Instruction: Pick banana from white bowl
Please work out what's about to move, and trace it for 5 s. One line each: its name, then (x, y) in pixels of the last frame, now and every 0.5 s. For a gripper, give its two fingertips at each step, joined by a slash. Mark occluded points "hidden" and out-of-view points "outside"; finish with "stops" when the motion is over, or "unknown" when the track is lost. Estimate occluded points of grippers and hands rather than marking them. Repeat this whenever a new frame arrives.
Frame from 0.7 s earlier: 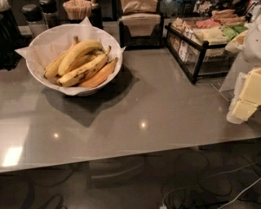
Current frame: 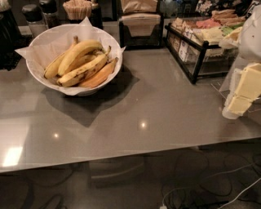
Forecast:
robot gripper: (229, 115)/(220, 44) (208, 103)/(193, 34) (187, 92)/(165, 24) (173, 84)/(146, 17) (162, 75)/(134, 11) (151, 60)/(125, 3) (142, 54)/(117, 0) (133, 51)/(111, 0) (119, 50)/(97, 0) (103, 50)/(80, 3) (94, 57)/(71, 16)

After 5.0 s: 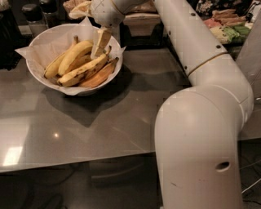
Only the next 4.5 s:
yellow banana: (78, 53) (78, 53) (78, 53) (78, 53) (79, 53) (81, 53) (84, 51) (87, 46) (88, 38) (87, 30)
robot gripper: (94, 57)/(71, 16) (91, 57)/(66, 18) (90, 59)/(69, 24) (90, 61)/(74, 33) (91, 63)/(77, 43) (90, 58)/(80, 44) (93, 53)/(84, 41) (97, 49)/(89, 36) (100, 43)/(94, 26) (103, 38)/(99, 18)

